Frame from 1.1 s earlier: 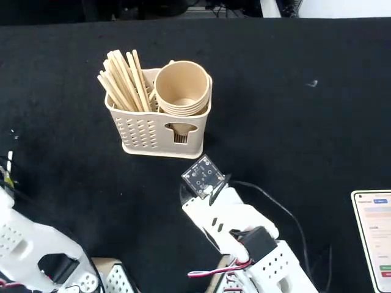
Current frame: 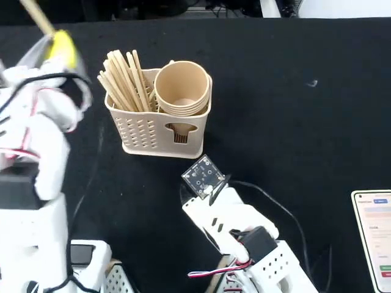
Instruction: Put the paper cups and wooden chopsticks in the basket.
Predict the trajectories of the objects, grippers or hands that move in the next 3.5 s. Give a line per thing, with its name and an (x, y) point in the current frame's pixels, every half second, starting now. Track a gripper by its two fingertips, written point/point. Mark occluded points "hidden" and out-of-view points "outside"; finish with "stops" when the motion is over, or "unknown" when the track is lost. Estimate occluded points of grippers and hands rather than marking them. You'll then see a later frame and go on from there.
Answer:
wooden chopstick: (53, 34) (109, 33) (125, 84) (128, 94) stops
left gripper: (50, 34)/(60, 31) (103, 27)/(112, 25) (68, 73)/(84, 70) (64, 117)/(79, 114) (68, 160)/(81, 158) (72, 203)/(82, 201) stops
right gripper: (182, 187)/(188, 184) (182, 187)/(188, 184) (182, 187)/(188, 184) (197, 186)/(203, 184) (215, 186)/(222, 184) (233, 185)/(241, 184) (237, 188)/(244, 187) (238, 189)/(245, 187)

